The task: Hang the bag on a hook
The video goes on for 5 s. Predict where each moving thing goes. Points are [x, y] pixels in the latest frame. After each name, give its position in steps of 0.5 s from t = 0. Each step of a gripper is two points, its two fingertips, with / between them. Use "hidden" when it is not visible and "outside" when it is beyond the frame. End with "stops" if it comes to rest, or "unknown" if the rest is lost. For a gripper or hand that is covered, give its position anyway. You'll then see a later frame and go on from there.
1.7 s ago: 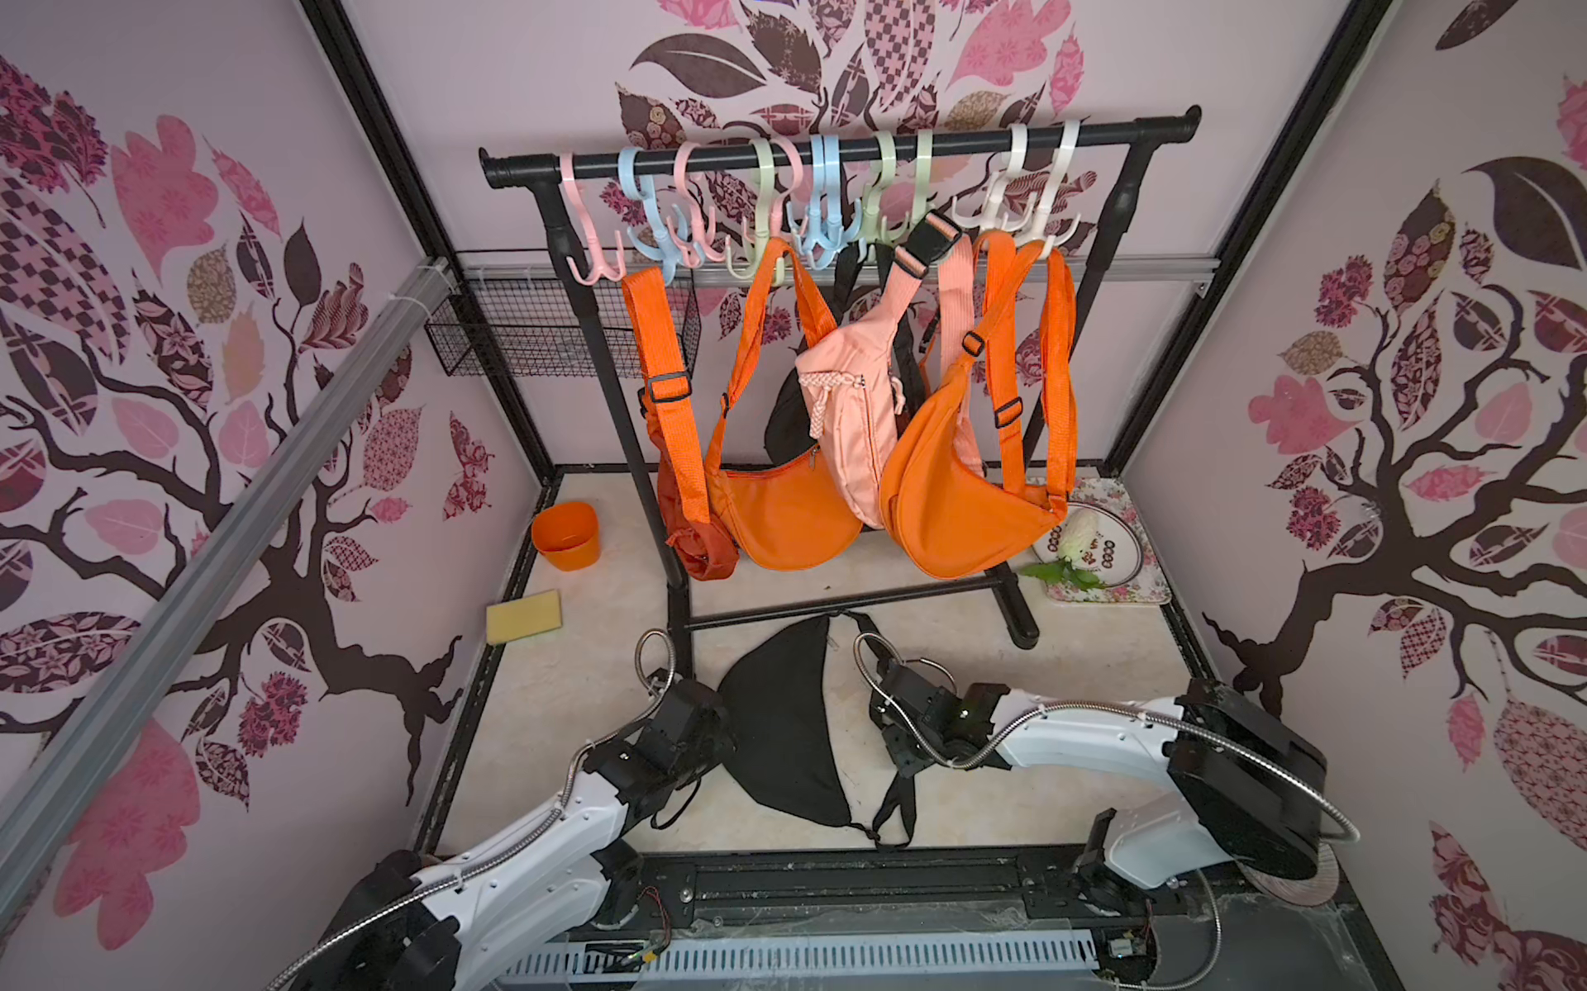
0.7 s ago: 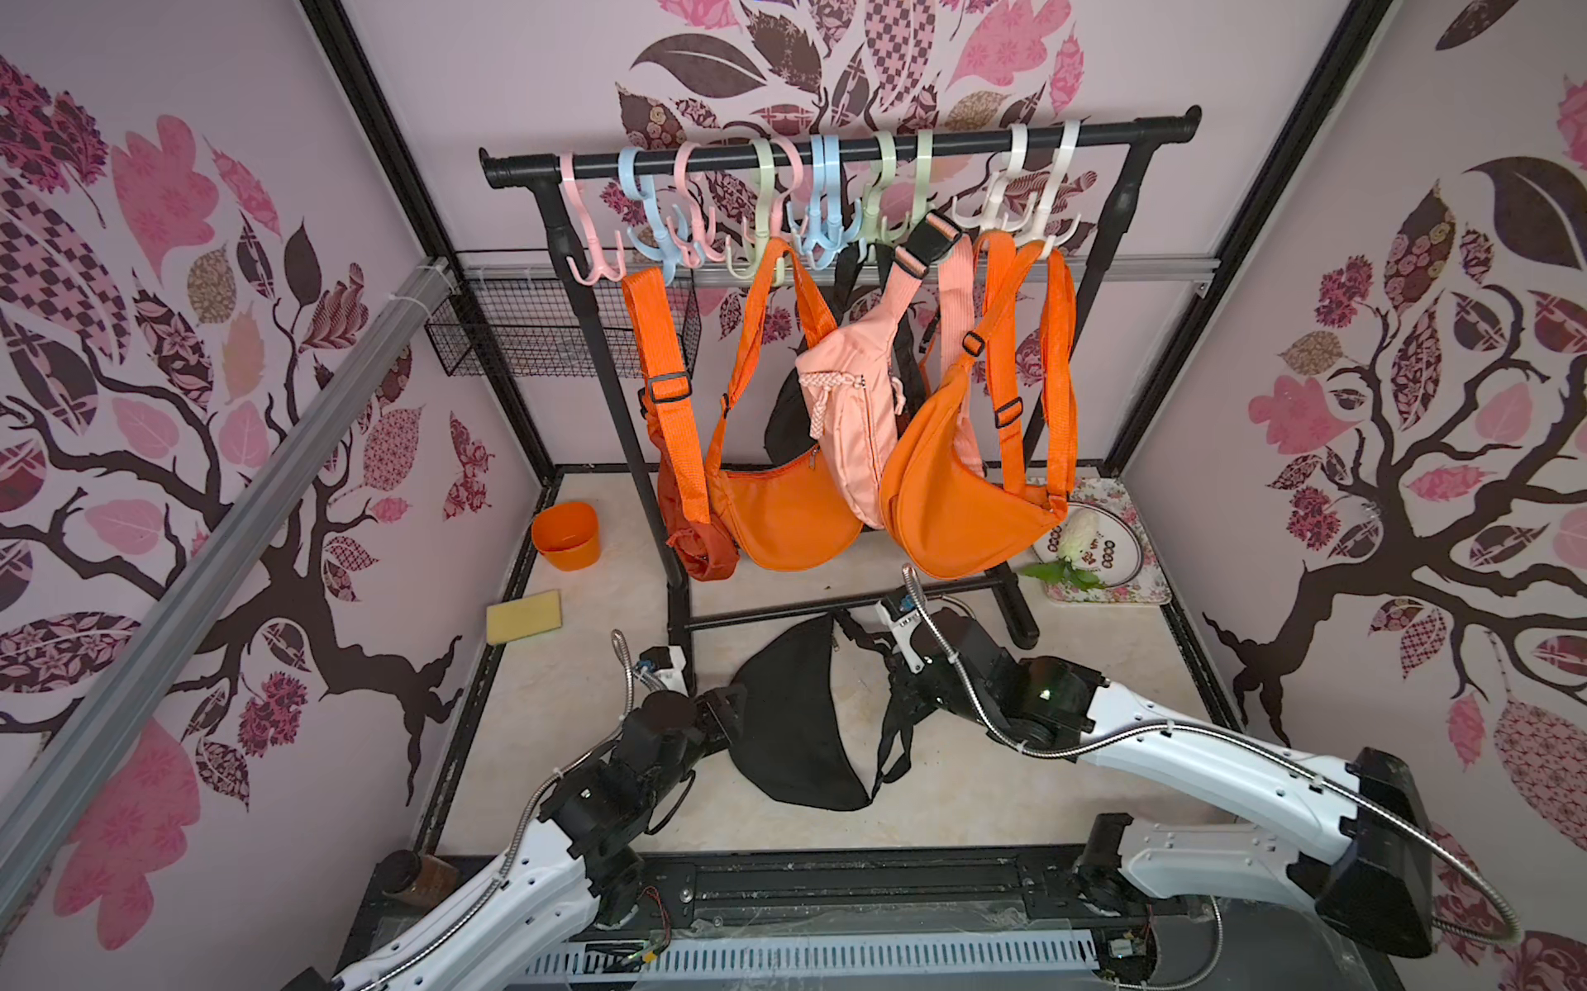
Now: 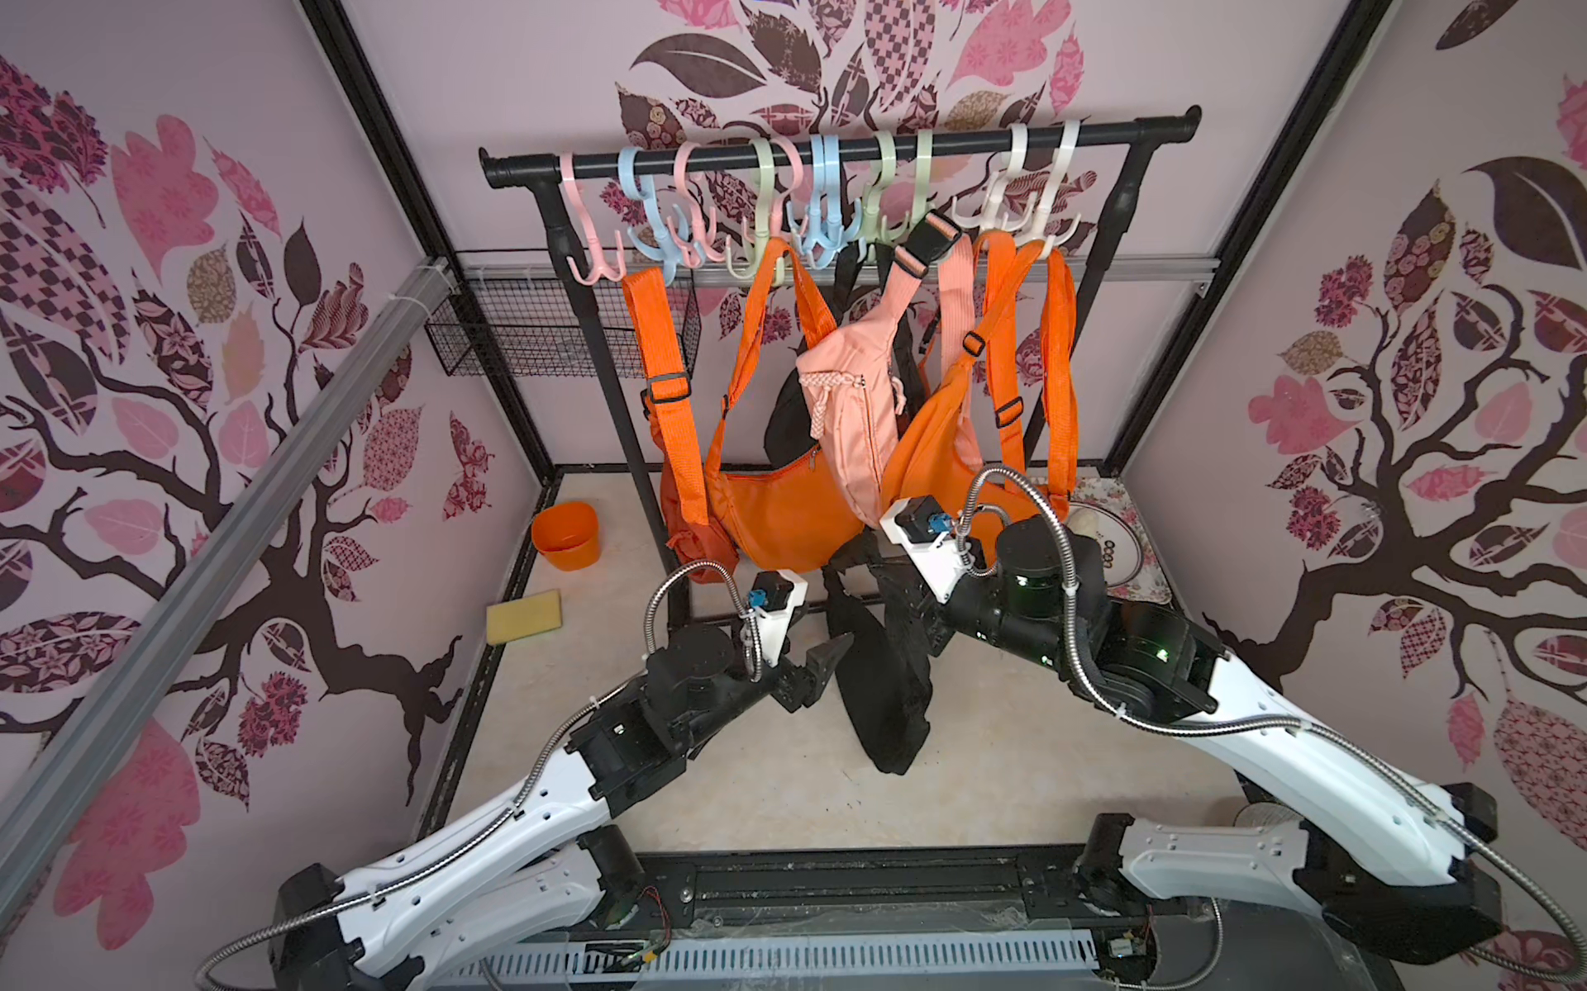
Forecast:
black crescent shoulder bag: [878, 676] [853, 689] [864, 682] [863, 691] [862, 641] [813, 577] [776, 502] [769, 472] stops
left gripper: [836, 627]/[850, 639] [827, 598]/[838, 609] [838, 586]/[848, 596] [831, 585]/[839, 596] [804, 587]/[813, 599] [759, 451]/[769, 464] [733, 328]/[743, 341] [737, 283]/[747, 296] [732, 276]/[742, 287] [722, 274]/[731, 283] [723, 268]/[733, 278]
right gripper: [870, 572]/[878, 562] [872, 576]/[880, 566] [870, 582]/[876, 570] [874, 581]/[878, 570] [893, 538]/[900, 528] [859, 403]/[868, 393] [816, 292]/[826, 282] [812, 245]/[822, 235] [805, 251]/[815, 241] stops

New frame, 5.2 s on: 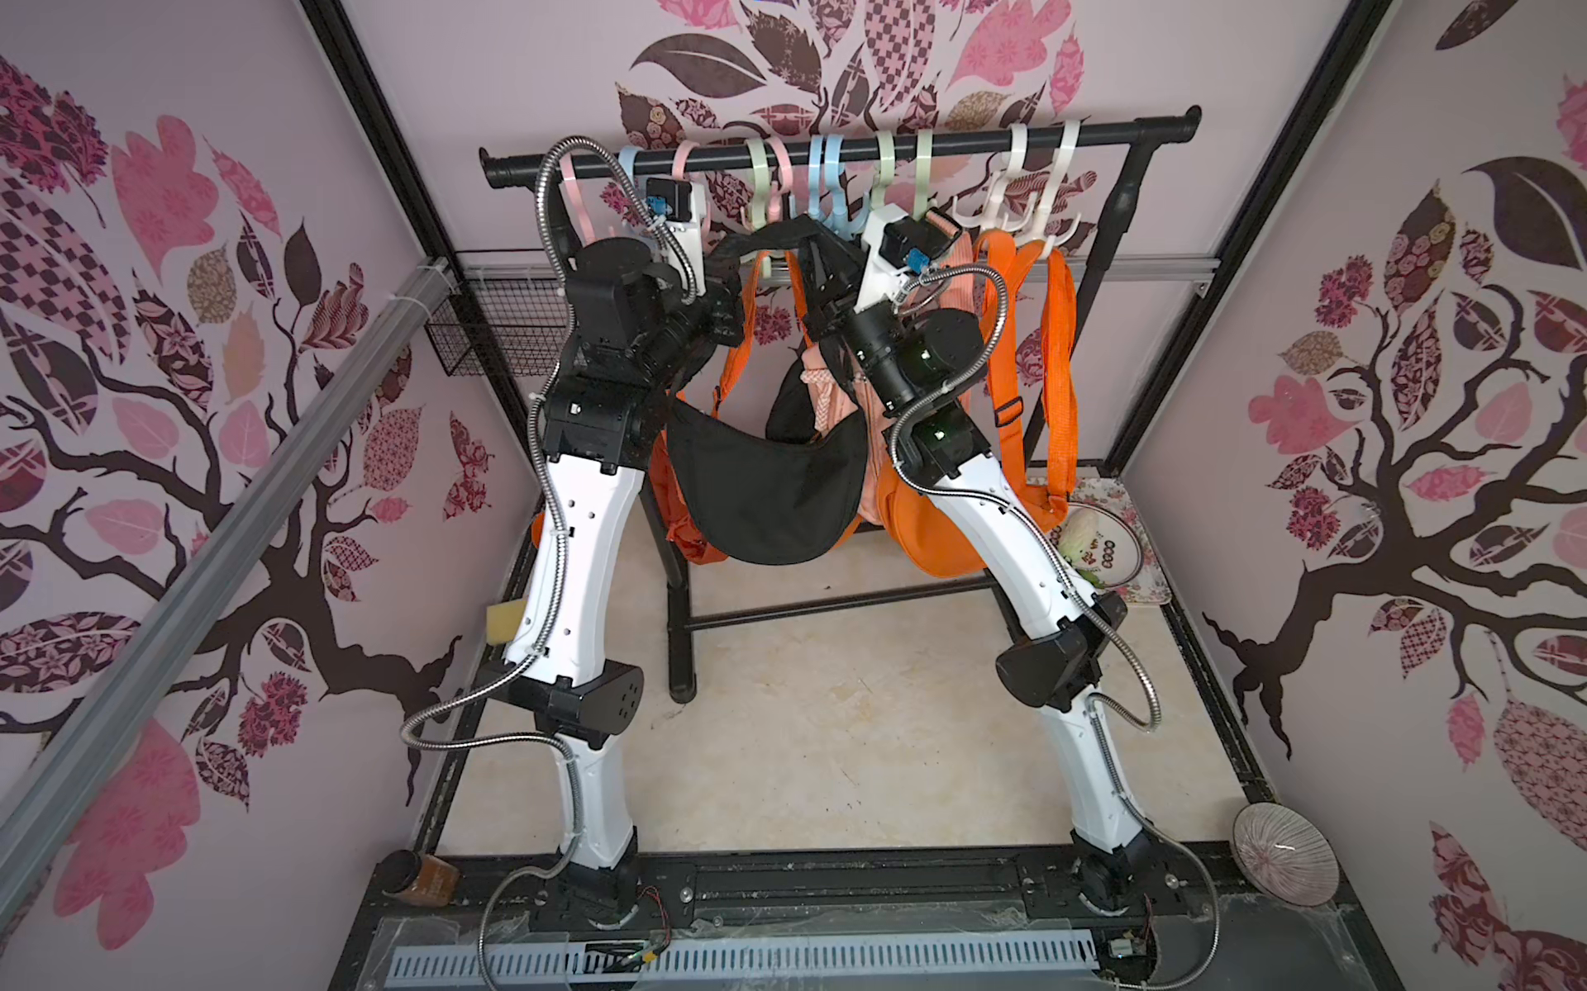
black crescent shoulder bag: [769, 463] [768, 477] [770, 493] [768, 495] [767, 487] stops
left gripper: [727, 265]/[737, 275] [725, 295]/[736, 304] [706, 328]/[722, 335] [681, 386]/[712, 394] [655, 481]/[705, 490] [629, 564]/[698, 571] [587, 614]/[685, 598] [567, 652]/[668, 624] [549, 671]/[637, 635] [546, 666]/[626, 631] [535, 667]/[606, 626]
right gripper: [806, 243]/[816, 233] [796, 282]/[807, 273] [807, 330]/[823, 316] [853, 411]/[884, 389] [927, 513]/[975, 500] [992, 596]/[1057, 594] [1022, 610]/[1109, 628] [1028, 632]/[1111, 652] [1055, 621]/[1129, 643] [1053, 613]/[1125, 639] [1070, 605]/[1140, 635]

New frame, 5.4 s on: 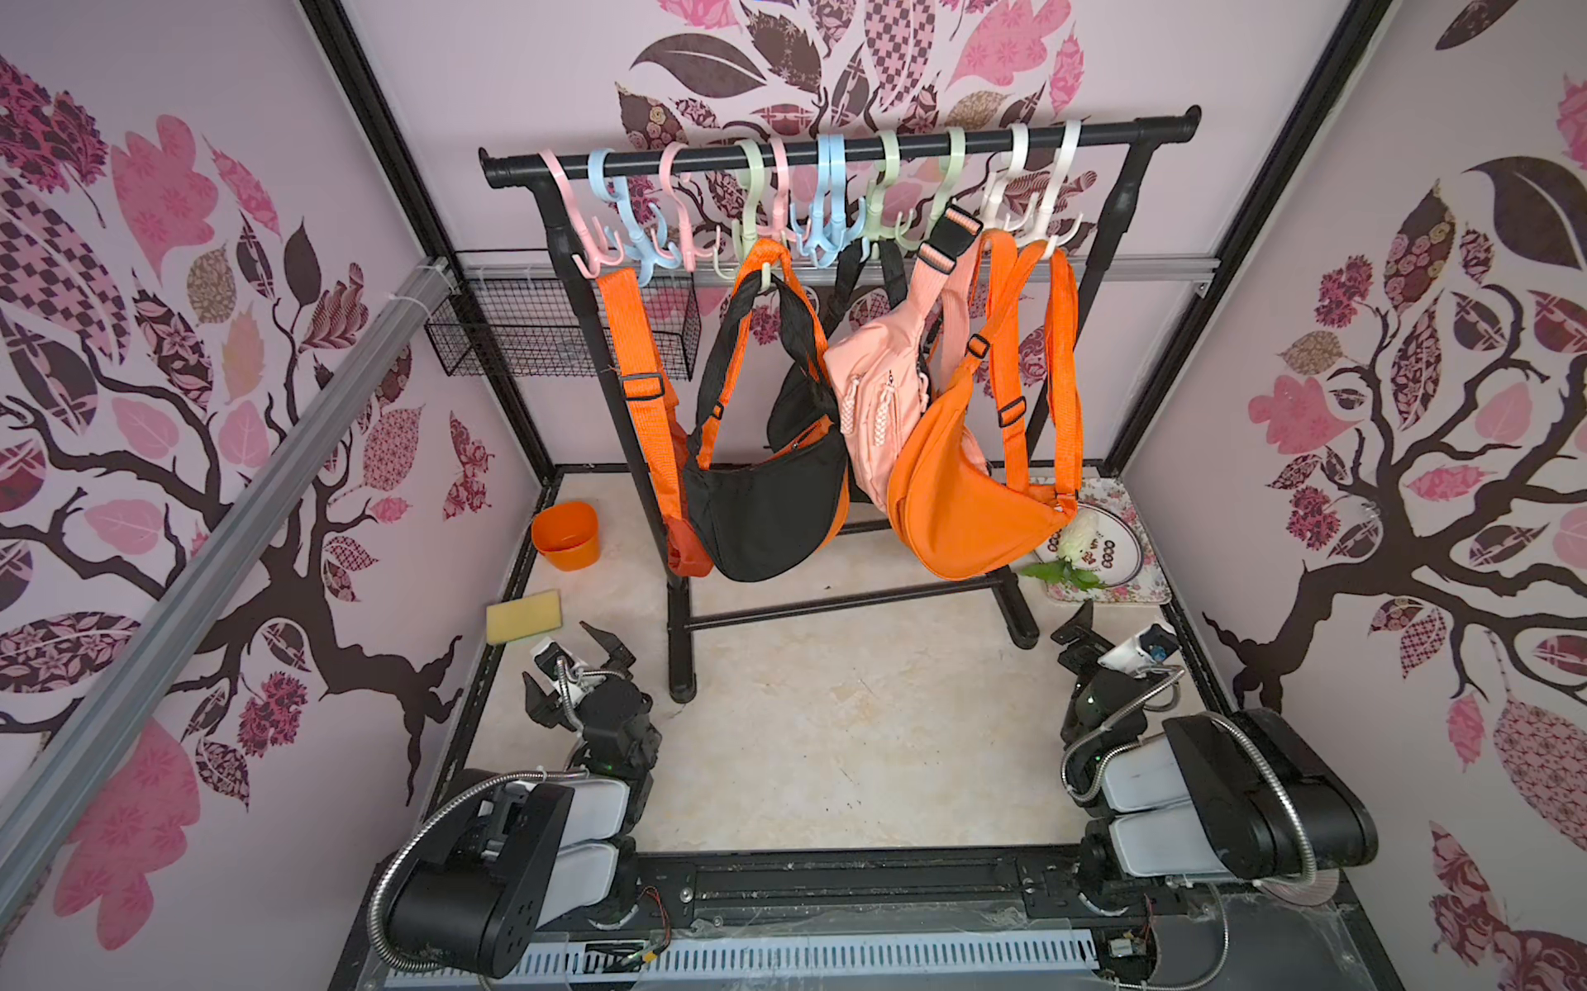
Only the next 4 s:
left gripper: [523, 671]/[583, 622] [570, 636]/[643, 622] [592, 609]/[671, 611] [586, 592]/[663, 588] stops
right gripper: [1091, 597]/[1160, 629] [1047, 595]/[1123, 615] [1020, 592]/[1099, 603] [1013, 586]/[1090, 593] stops

